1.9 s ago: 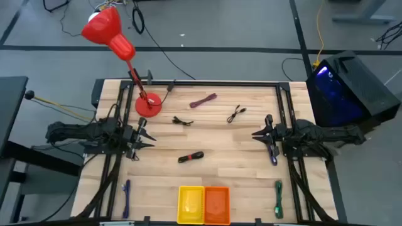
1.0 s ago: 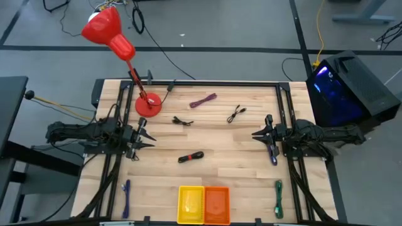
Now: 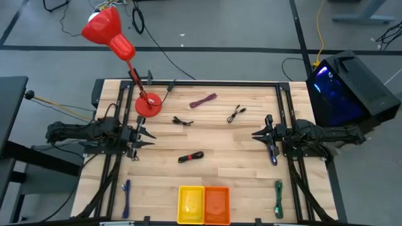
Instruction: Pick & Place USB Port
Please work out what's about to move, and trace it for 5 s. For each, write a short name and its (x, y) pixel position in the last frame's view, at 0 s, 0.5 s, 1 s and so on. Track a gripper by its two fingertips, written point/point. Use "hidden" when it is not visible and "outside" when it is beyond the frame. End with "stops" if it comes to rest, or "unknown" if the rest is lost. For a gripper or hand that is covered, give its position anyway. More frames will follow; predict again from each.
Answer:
robot's left gripper: (156, 139)/(155, 144) (157, 134)/(156, 139) (156, 117)/(157, 122) (155, 116)/(157, 120) (157, 115)/(158, 120) (160, 119)/(162, 123) stops
robot's right gripper: (252, 137)/(252, 134) (252, 137)/(252, 134) (254, 126)/(254, 124) (272, 107)/(272, 105) (266, 77)/(269, 73) (246, 85)/(247, 81) (238, 117)/(239, 110) (234, 120)/(236, 111) stops

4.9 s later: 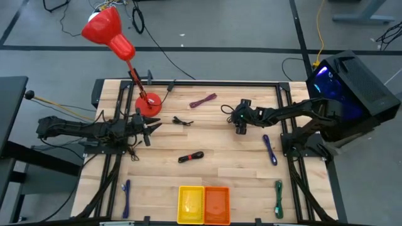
thin black USB cable: (236, 114) (235, 113) (230, 112) (216, 114) (212, 125) (209, 136) (207, 144) (205, 145) (204, 144) (198, 163) (191, 184)
robot's left gripper: (161, 120)/(162, 124) (161, 120)/(162, 124) (161, 120)/(162, 124) (161, 120)/(162, 124) (163, 129)/(162, 133) (193, 142)/(193, 148) (203, 144)/(202, 150) (203, 143)/(202, 149) (203, 143)/(203, 143) (201, 147)/(201, 148) (189, 179)/(189, 179)
robot's right gripper: (234, 119)/(236, 110) (237, 116)/(237, 115) (233, 115)/(233, 115) (216, 120)/(216, 120) (212, 144)/(212, 144) (207, 140)/(207, 140) (208, 144)/(208, 144) (206, 146)/(206, 146) (206, 145)/(206, 145) (213, 138)/(214, 134) (230, 108)/(232, 103)

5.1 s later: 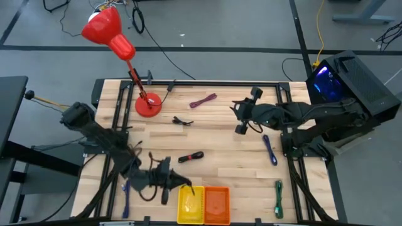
thin black USB cable: (190, 186) (196, 200) (197, 206) (197, 206) (196, 204) stops
robot's left gripper: (188, 182)/(188, 182) (198, 201)/(198, 201) (198, 202)/(198, 203) (195, 204)/(196, 206) (195, 201)/(197, 204) (178, 167)/(179, 170) (179, 142)/(180, 146) (184, 145)/(185, 151) (183, 151)/(185, 156) (185, 154)/(186, 159) (186, 154)/(186, 155)
robot's right gripper: (230, 107)/(232, 102) (229, 102)/(231, 97) (228, 108)/(229, 103) (229, 110)/(230, 105) (228, 111)/(229, 106) (225, 118)/(226, 114) (224, 129)/(225, 124) (225, 140)/(225, 135) (225, 143)/(225, 138) stops

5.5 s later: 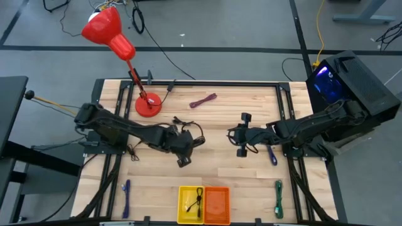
black cable with red strap: (192, 144) (191, 168) (190, 191) (193, 198) (195, 202) (196, 204) stops
robot's left gripper: (186, 147)/(187, 147) (181, 162)/(182, 163) (187, 194)/(187, 195) (195, 207)/(195, 208) (195, 208)/(195, 208) (192, 209)/(192, 210) (190, 209)/(192, 212) (191, 208)/(192, 210) (189, 207)/(191, 210) (184, 190)/(188, 195) (160, 157)/(163, 161)
robot's right gripper: (227, 135)/(228, 130) (231, 124)/(232, 119) (227, 117)/(229, 112) stops

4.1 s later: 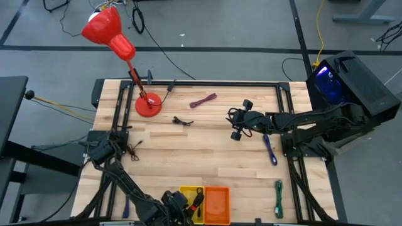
thin black USB cable: (134, 151) (134, 151) (134, 151) (134, 151) (134, 151) (134, 151) (136, 151) (144, 153) (171, 155) (186, 180) (188, 198)
robot's left gripper: (189, 206)/(192, 209) (182, 186)/(185, 191) (157, 153)/(160, 156) (129, 148)/(132, 149) (128, 155)/(133, 156) (130, 157)/(137, 158) (132, 157)/(134, 157) (142, 158)/(143, 158) (169, 158)/(169, 158) (186, 187)/(186, 187) (188, 204)/(188, 204)
robot's right gripper: (226, 118)/(228, 113) (227, 118)/(228, 114) (227, 119)/(229, 115) (227, 122)/(228, 117) (227, 122)/(228, 117) (227, 123)/(228, 118) (226, 123)/(228, 119) (226, 123)/(228, 119) (227, 120)/(228, 115) (230, 111)/(232, 107) (230, 109)/(232, 106)

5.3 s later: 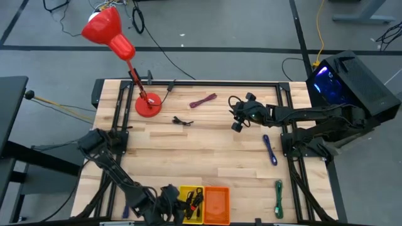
thin black USB cable: (189, 202) (191, 205) (192, 205) (193, 206) (195, 205) (197, 204) (197, 203) (197, 203) (197, 203) (195, 202) (192, 201)
robot's left gripper: (189, 206)/(189, 206) (188, 209)/(189, 210) (189, 210)/(190, 212) (188, 209)/(189, 211) (189, 205)/(191, 208) (190, 201)/(193, 206) (187, 198)/(190, 203) (196, 199)/(199, 205) (200, 203)/(202, 208) (194, 202)/(197, 206) (191, 197)/(195, 202)

